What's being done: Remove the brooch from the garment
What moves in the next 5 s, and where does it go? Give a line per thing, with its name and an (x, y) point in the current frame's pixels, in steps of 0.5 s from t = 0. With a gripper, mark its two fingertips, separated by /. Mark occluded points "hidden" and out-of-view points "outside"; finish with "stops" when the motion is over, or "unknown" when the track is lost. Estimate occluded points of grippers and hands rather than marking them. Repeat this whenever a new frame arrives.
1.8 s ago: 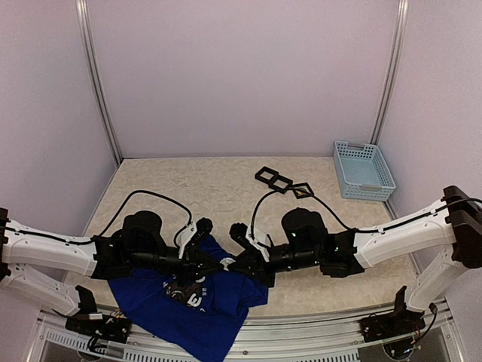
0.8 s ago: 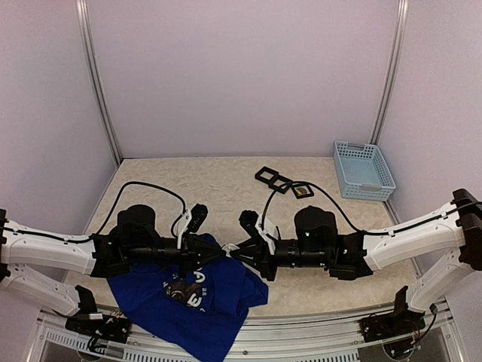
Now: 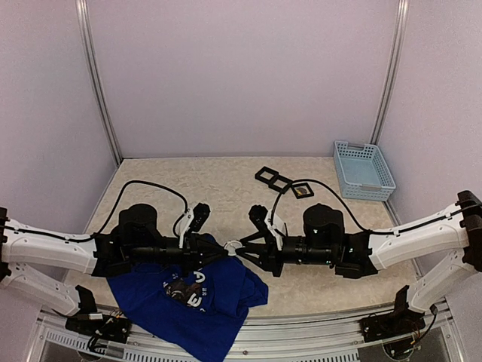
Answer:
round badge brooch: (233, 247) (231, 254) (230, 256) (230, 258) (230, 258) (241, 237) (259, 195) hidden hidden hidden hidden
robot's left gripper: (227, 252)/(227, 253) (223, 258)/(224, 259) (224, 260)/(224, 260) (224, 261)/(224, 261) (223, 259)/(224, 260) (205, 241)/(219, 258) (184, 225)/(203, 241) (176, 219)/(196, 234) stops
robot's right gripper: (237, 250)/(241, 241) (237, 259)/(240, 244) (235, 256)/(237, 249) (234, 256)/(234, 253) (234, 256)/(234, 256) (245, 238)/(246, 238) (262, 193)/(263, 192) (278, 178)/(279, 177) (283, 173)/(283, 173) stops

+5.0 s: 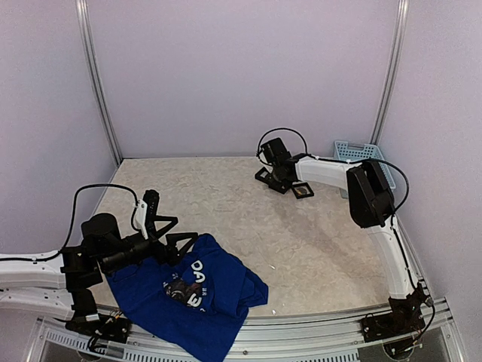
robot's left gripper: (176, 219)/(196, 234) (176, 220)/(196, 235) (176, 221)/(196, 236) (177, 221)/(197, 236) (178, 222)/(198, 238) (178, 223)/(198, 238) (179, 224)/(199, 239) (179, 225)/(199, 240) (180, 225)/(199, 240) (180, 225)/(199, 240) (183, 227)/(203, 243)
robot's right gripper: (283, 173)/(283, 173) (286, 175)/(286, 175) (284, 175)/(284, 175) (284, 176)/(284, 175) (284, 177)/(285, 176) (282, 178)/(282, 177) (284, 177)/(284, 176) (283, 175)/(284, 175) (282, 178)/(283, 177) (277, 181)/(283, 174) (271, 176)/(283, 163)

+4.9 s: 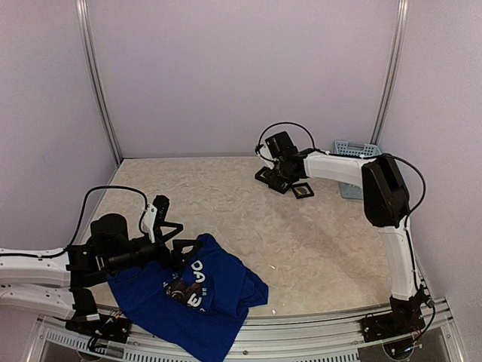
robot's left gripper: (182, 227)/(202, 242) (192, 231)/(212, 246) (182, 233)/(199, 249) (185, 264)/(202, 278) (218, 246)/(219, 246) (221, 241)/(221, 241) (185, 282)/(202, 299) (183, 249)/(204, 256) (223, 275)/(227, 277) (229, 301)/(229, 301) (224, 331)/(226, 338)
robot's right gripper: (272, 178)/(284, 166) (268, 187)/(282, 175) (256, 229)/(264, 220) (242, 254)/(249, 246) (258, 227)/(269, 218) (292, 209)/(308, 199) (262, 228)/(274, 214) (249, 251)/(257, 235) (262, 231)/(273, 216) (261, 234)/(271, 218) (258, 240)/(267, 223)

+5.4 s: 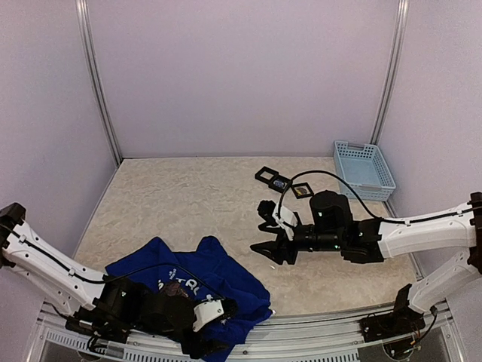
sparkly leaf-shaped brooch: (224, 318) (222, 319) (222, 319) (215, 293) (209, 273) (207, 279) (207, 278) (206, 275) (207, 278) (207, 279) (208, 274)
robot's left gripper: (220, 320)/(228, 346) (182, 284)/(204, 304) (184, 296)/(203, 310) (215, 281)/(216, 281) (185, 263)/(185, 263) (188, 268)/(188, 268) (187, 264)/(187, 265) (186, 258)/(186, 259) (191, 262)/(191, 262) stops
robot's right gripper: (251, 248)/(259, 229) (231, 285)/(234, 265) (231, 295)/(233, 276) (244, 261)/(252, 241) (246, 255)/(255, 233) (221, 280)/(227, 262) (213, 286)/(219, 270) (211, 290)/(217, 272) (208, 289)/(215, 271) (206, 285)/(212, 272) (209, 279)/(211, 275)

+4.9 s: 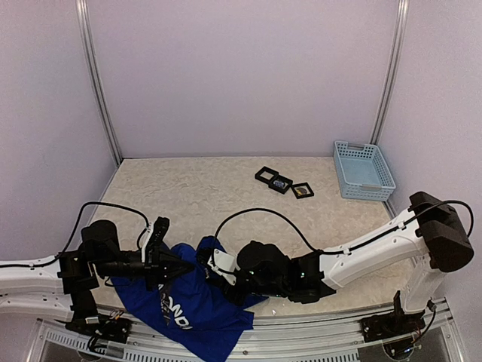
sparkly leaf-shaped brooch: (207, 275) (216, 266) (214, 258) (224, 265) (228, 274) (228, 281) (229, 283) (231, 283) (229, 282) (228, 281) (226, 278)
robot's left gripper: (193, 265)/(193, 266) (192, 263)/(193, 269) (190, 241)/(201, 272) (189, 238)/(211, 270) (200, 255)/(214, 284) (208, 265)/(214, 281) (214, 275)/(219, 288) (218, 277)/(223, 289) (218, 274)/(224, 287) (216, 272)/(220, 286) (216, 269)/(220, 284)
robot's right gripper: (208, 281)/(211, 274) (218, 269)/(218, 269) (221, 259)/(221, 259) (228, 271)/(228, 271) (237, 271)/(237, 271) (235, 281)/(235, 281) (235, 282)/(235, 282) (238, 283)/(238, 283) (238, 283)/(238, 283) (234, 282)/(234, 282) (232, 278)/(232, 278)

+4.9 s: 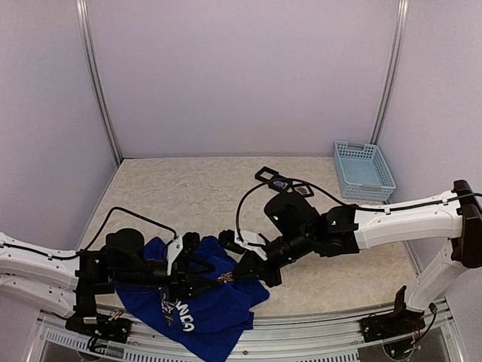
sparkly leaf-shaped brooch: (226, 278) (226, 278) (227, 279) (227, 278) (211, 270) (209, 272) (211, 278) (214, 282) stops
robot's left gripper: (214, 268)/(218, 283) (218, 273)/(221, 282) (221, 275)/(223, 280) (223, 279)/(223, 279) (208, 271)/(208, 272) (205, 274)/(205, 274) (207, 276)/(207, 277) (210, 283)/(210, 284) stops
robot's right gripper: (232, 277)/(232, 277) (232, 278)/(232, 278) (232, 279)/(232, 279) (232, 280)/(233, 278) (251, 274)/(253, 248) (246, 271)/(248, 246) (230, 287)/(230, 266) (216, 294)/(216, 278) (212, 293)/(212, 285) stops

